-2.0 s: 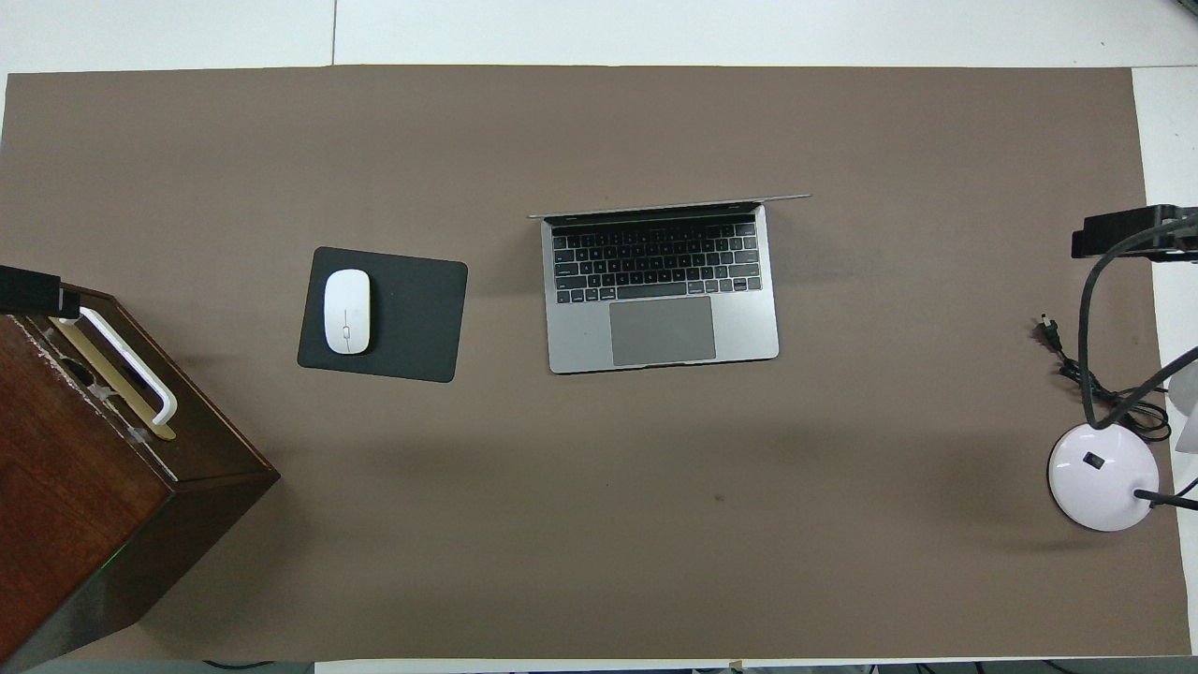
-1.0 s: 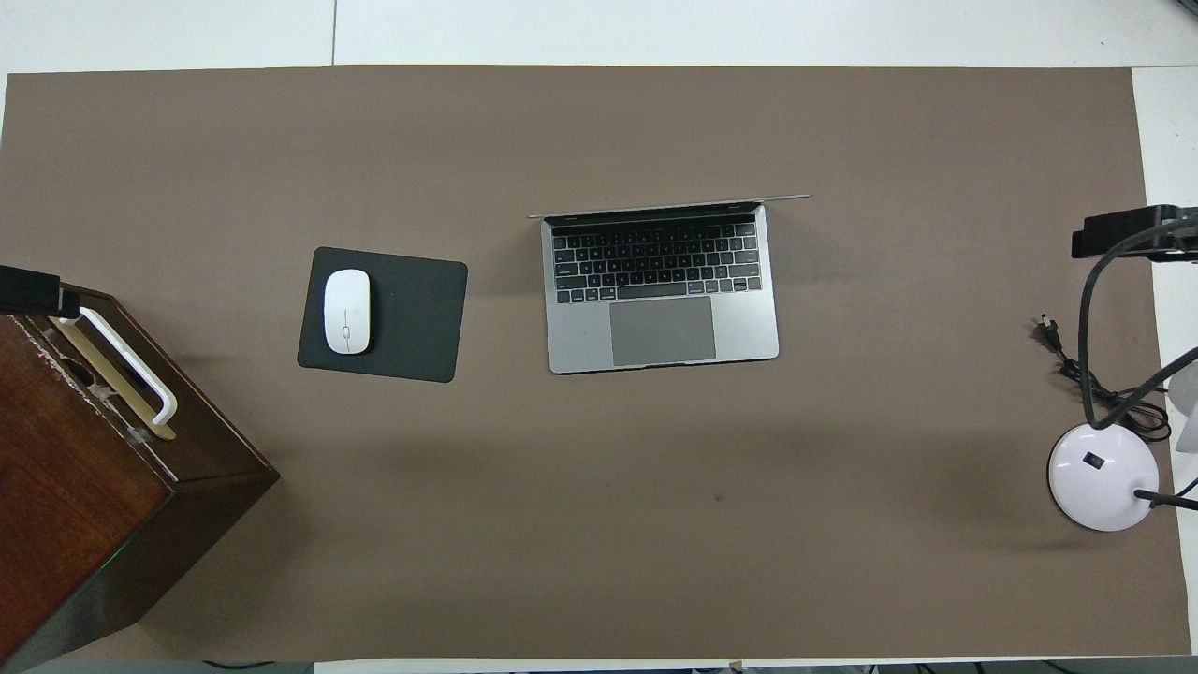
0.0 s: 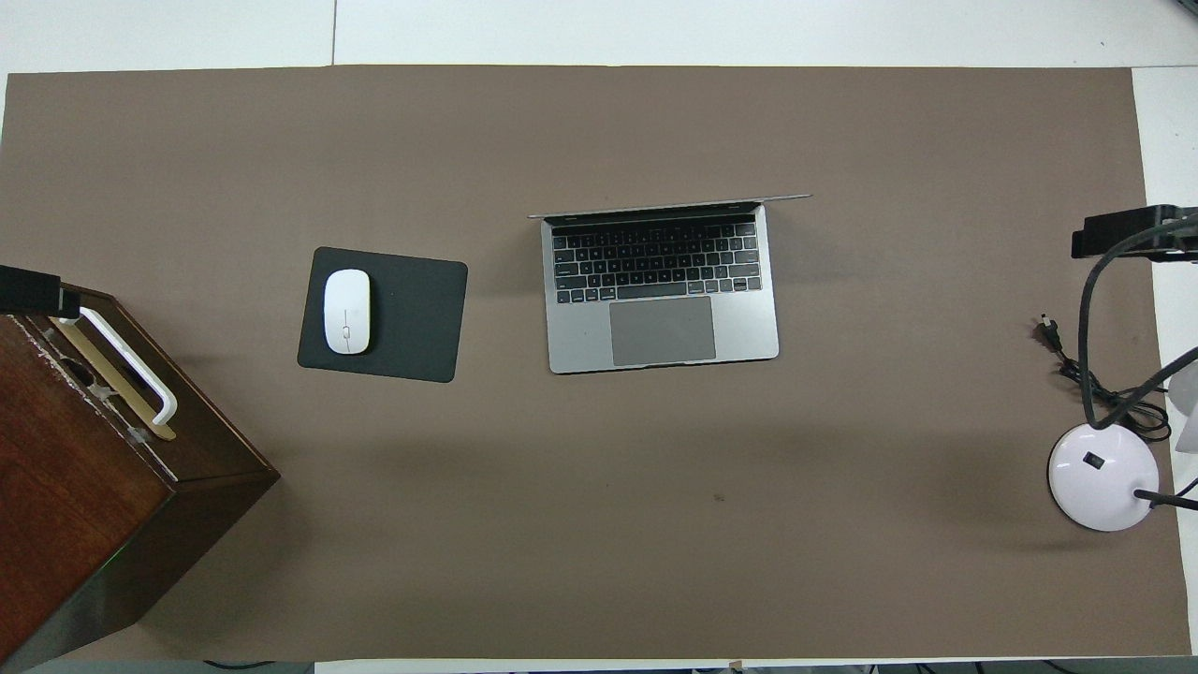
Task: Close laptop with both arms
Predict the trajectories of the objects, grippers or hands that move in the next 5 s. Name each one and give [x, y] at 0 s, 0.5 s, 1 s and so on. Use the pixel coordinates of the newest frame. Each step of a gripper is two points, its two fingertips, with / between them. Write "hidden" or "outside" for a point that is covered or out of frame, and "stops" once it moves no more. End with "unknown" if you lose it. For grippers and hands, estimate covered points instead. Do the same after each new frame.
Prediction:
robot's left gripper: [64, 302]/outside [67, 304]/outside [74, 304]/outside [75, 305]/outside [43, 297]/[40, 297] [66, 293]/[65, 293] [162, 278]/[161, 278] [238, 288]/[237, 288] [311, 301]/[310, 301] [374, 310]/[373, 310] [448, 315]/[447, 315]
robot's right gripper: [1195, 248]/[1082, 244] outside/[1099, 244] [1079, 249]/[974, 224] [969, 267]/[874, 224] [954, 269]/[864, 218] [863, 262]/[786, 200] [803, 246]/[733, 186] [774, 256]/[706, 197] [742, 276]/[690, 200] stops

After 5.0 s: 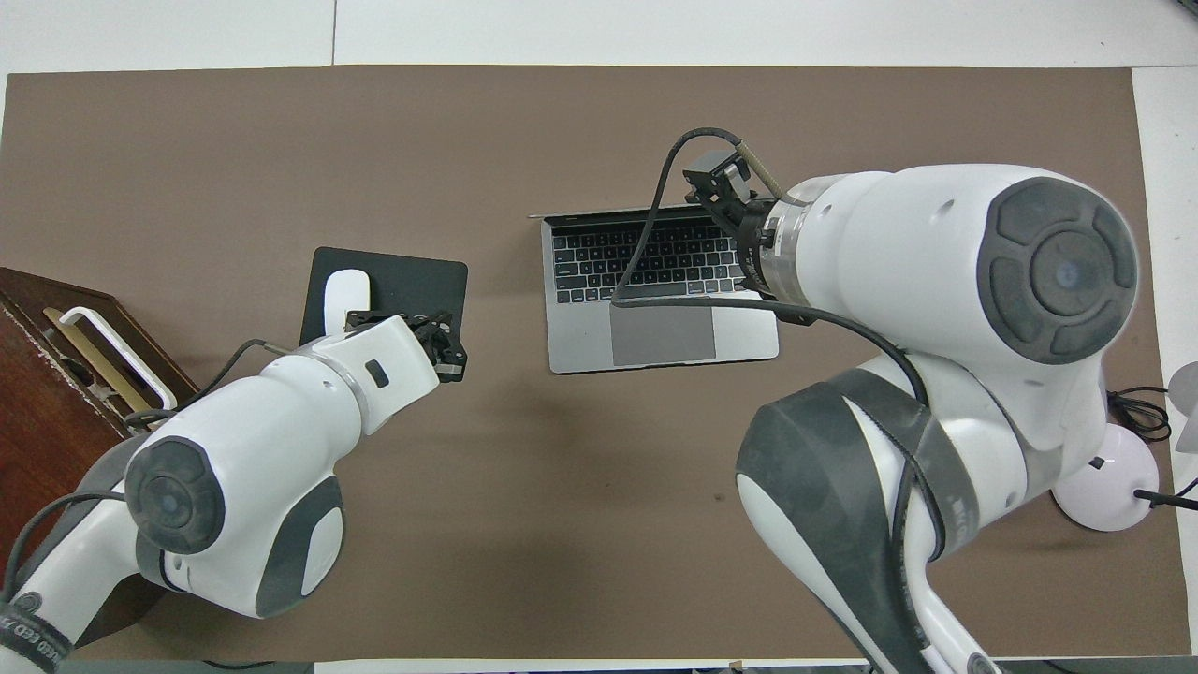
robot's left gripper: [452, 315]/[451, 315] [491, 311]/[490, 311] [507, 308]/[506, 308] [518, 310]/[518, 310] [548, 323]/[547, 323] [563, 333]/[562, 332] [562, 339]/[562, 339] stops
robot's right gripper: [749, 274]/[698, 197] [755, 276]/[704, 200] [764, 272]/[712, 198] [773, 272]/[721, 199] [777, 272]/[725, 200] [780, 266]/[730, 194] [774, 258]/[725, 187] [717, 248]/[677, 178] [702, 247]/[671, 173] [667, 262]/[638, 189] [661, 265]/[632, 192]

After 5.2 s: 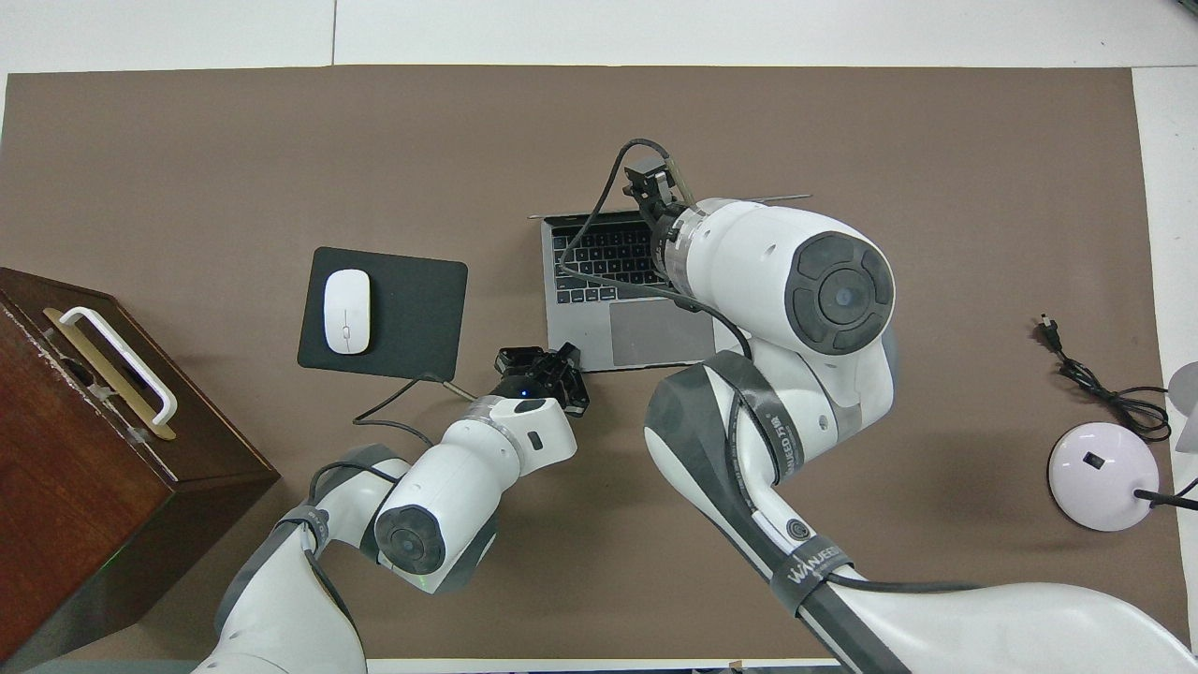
robot's right gripper: [663, 263]/[636, 190] [682, 256]/[657, 183] [682, 253]/[658, 181] [679, 256]/[656, 185] [667, 273]/[643, 204] [670, 288]/[646, 218] [681, 306]/[656, 236] [685, 312]/[660, 242] [692, 331]/[667, 263] [694, 350]/[669, 283] [691, 363]/[666, 297]

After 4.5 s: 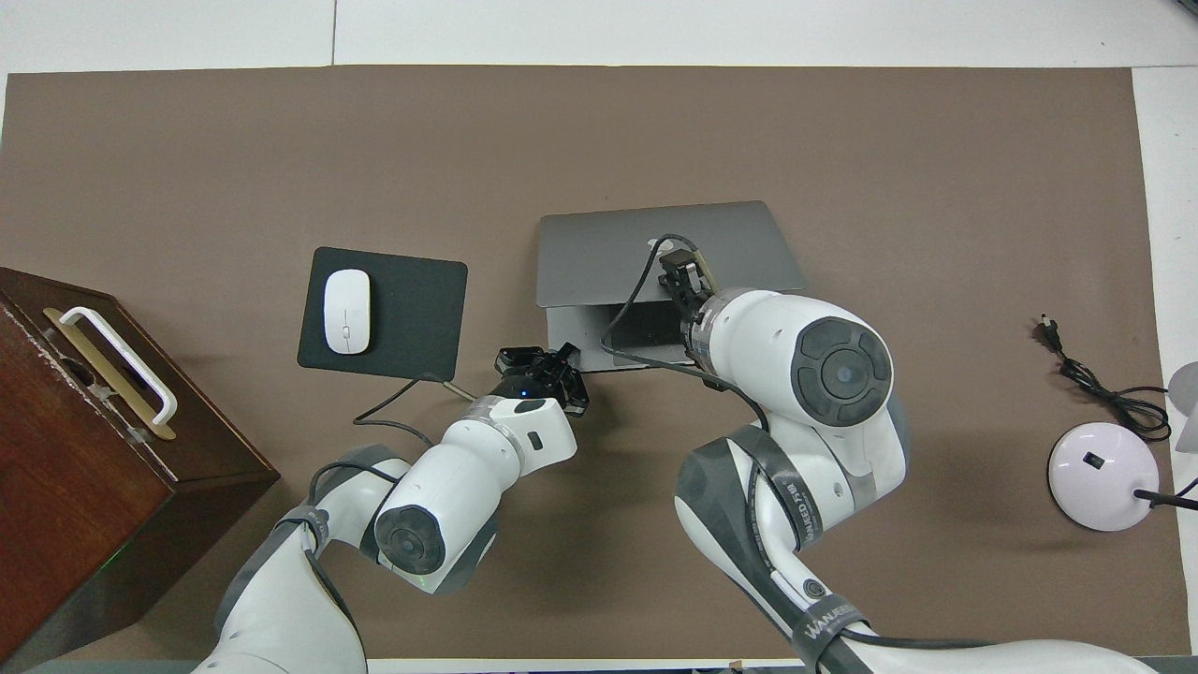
robot's right gripper: [694, 351]/[669, 285] [691, 364]/[666, 298] [698, 379]/[674, 316] [697, 389]/[673, 326] [694, 394]/[672, 331] [695, 396]/[673, 335] [695, 398]/[674, 338] [695, 398]/[674, 339] [696, 401]/[675, 341] [712, 417]/[686, 351] [781, 432]/[740, 364]

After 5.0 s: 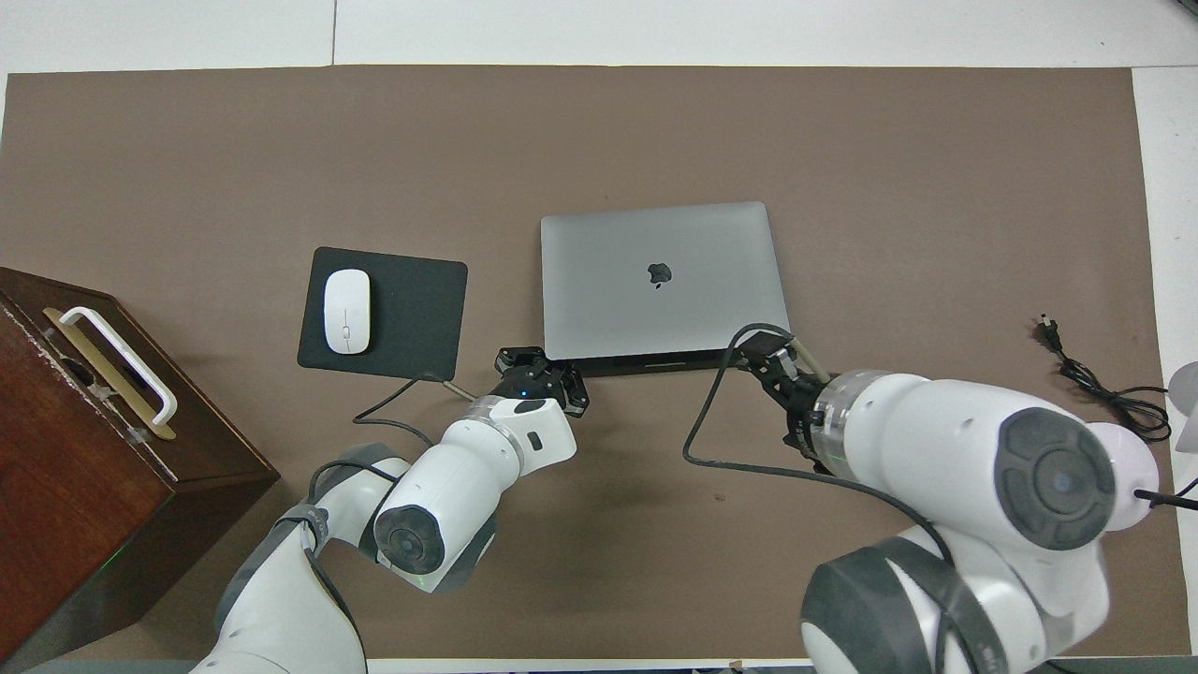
robot's left gripper: [568, 346]/[568, 345] [567, 347]/[566, 346] [549, 362]/[549, 361] [535, 369]/[534, 369] [512, 369]/[512, 369] [491, 350]/[490, 350] [449, 321]/[448, 321] [361, 299]/[361, 299] [177, 295]/[176, 295] [28, 311]/[27, 310] outside
robot's right gripper: [789, 431]/[747, 363] [891, 411]/[828, 349] [993, 377]/[913, 326] [1140, 355]/[1043, 312] outside/[1106, 294] outside/[1115, 305] outside/[1103, 303] outside/[1092, 285] outside/[1096, 245] outside/[1098, 239] outside/[1127, 215]

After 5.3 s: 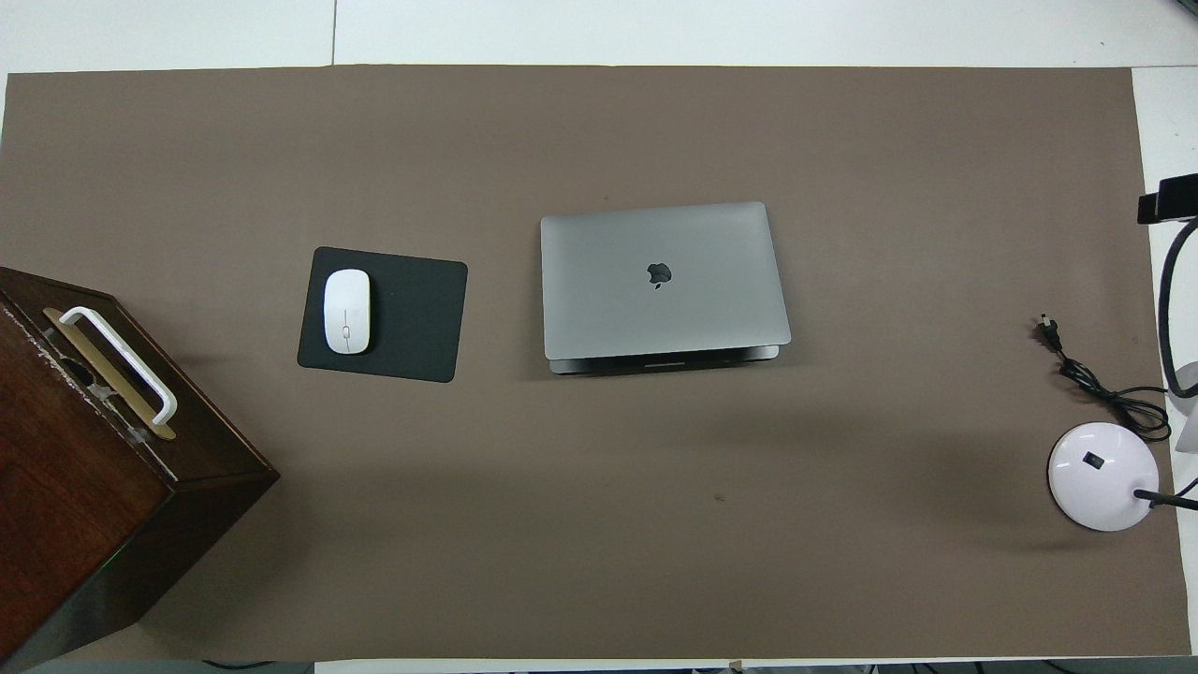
robot's left gripper: outside [32, 301]/outside [84, 297]/outside [80, 299]/outside [79, 303]/outside [80, 307]/outside stops
robot's right gripper: outside/[1150, 209] outside/[1143, 231] outside/[1140, 265] outside/[1131, 274] [1187, 280]/[1081, 274] [1182, 288]/[1077, 282] [1176, 291]/[1072, 285] [1176, 290]/[1071, 284] [1178, 283]/[1073, 277] outside/[1126, 280] outside/[1143, 245]

